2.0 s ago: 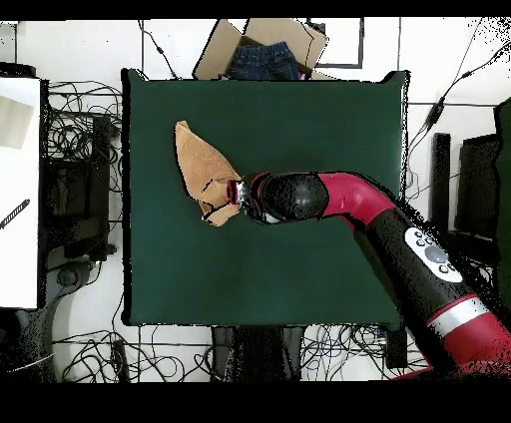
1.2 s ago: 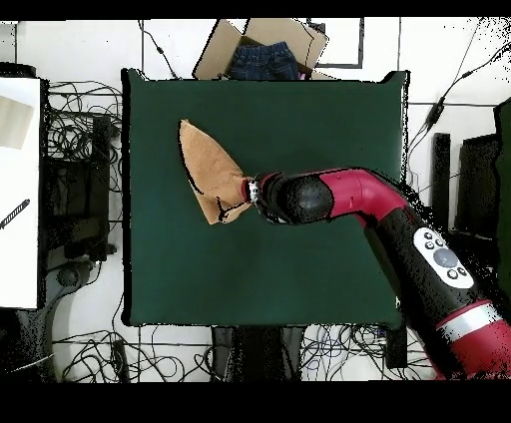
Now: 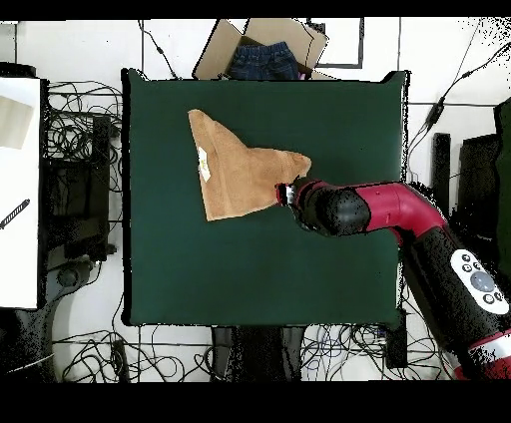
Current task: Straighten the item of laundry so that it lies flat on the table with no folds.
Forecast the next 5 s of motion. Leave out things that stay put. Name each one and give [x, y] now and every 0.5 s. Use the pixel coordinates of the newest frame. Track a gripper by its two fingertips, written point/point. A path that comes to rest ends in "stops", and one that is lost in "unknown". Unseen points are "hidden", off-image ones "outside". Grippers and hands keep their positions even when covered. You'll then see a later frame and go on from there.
gripper: [280, 185]/[295, 182] [276, 186]/[291, 184] [270, 189]/[284, 186] [242, 189]/[257, 184] [216, 183]/[230, 176] [224, 181]/[238, 174] [243, 187]/[257, 181] [258, 187]/[272, 182] [258, 189]/[272, 185] [257, 189]/[271, 185] [259, 188]/[267, 185]

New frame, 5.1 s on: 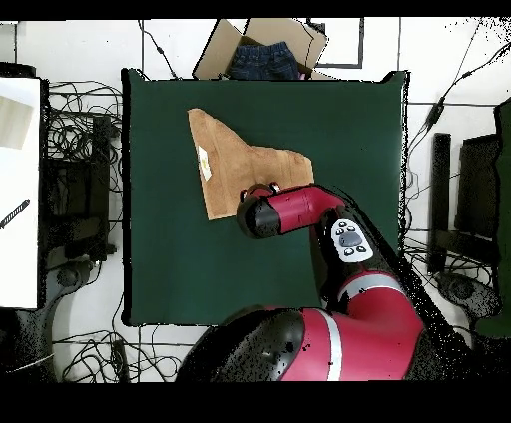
tan towel: [242, 170] [243, 171] [246, 174] [263, 196] [274, 214] [276, 228] [274, 232] stops
gripper: [262, 186]/[263, 186] [262, 186]/[262, 186] [267, 192]/[267, 192] [287, 218]/[287, 218] [293, 245]/[293, 245] [291, 265]/[291, 265] [284, 271]/[284, 271] [273, 274]/[276, 273] [264, 278]/[278, 275] [260, 281]/[275, 277] [261, 292]/[278, 291]

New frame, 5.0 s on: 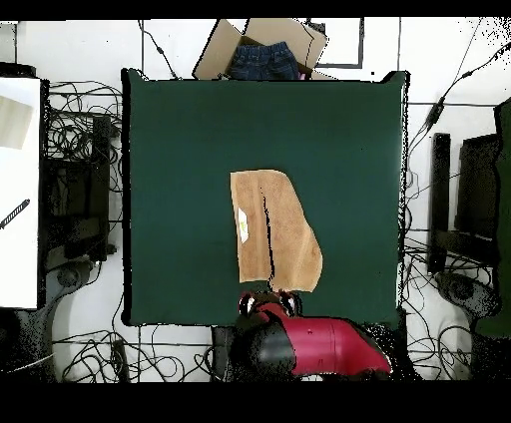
gripper: [261, 292]/[278, 291] [244, 286]/[261, 282] [230, 252]/[246, 247] [239, 248]/[253, 244] [246, 255]/[261, 252] [242, 253]/[256, 250] [241, 249]/[255, 245] [243, 248]/[251, 245] [246, 246]/[246, 246] [246, 246]/[246, 246] [233, 245]/[233, 245]

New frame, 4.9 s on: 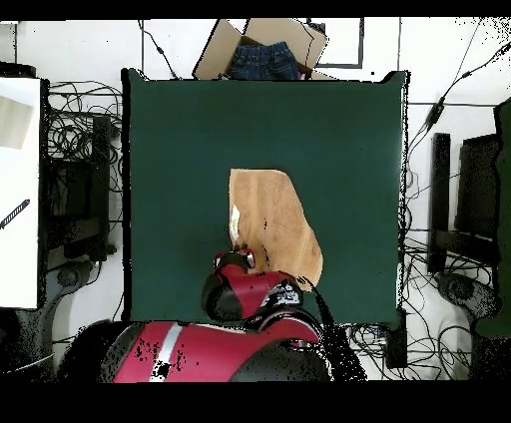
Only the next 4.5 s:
tan towel: [270, 232] [264, 232] [254, 236] [234, 246] [209, 254] [196, 259] stops
gripper: [240, 245]/[240, 245] [221, 245]/[221, 245] [212, 248]/[212, 248] [192, 257]/[192, 257] [157, 269]/[157, 269] [137, 274]/[146, 274] [136, 281]/[151, 281] [137, 281]/[153, 281] [163, 280]/[179, 281] [178, 267]/[195, 268]

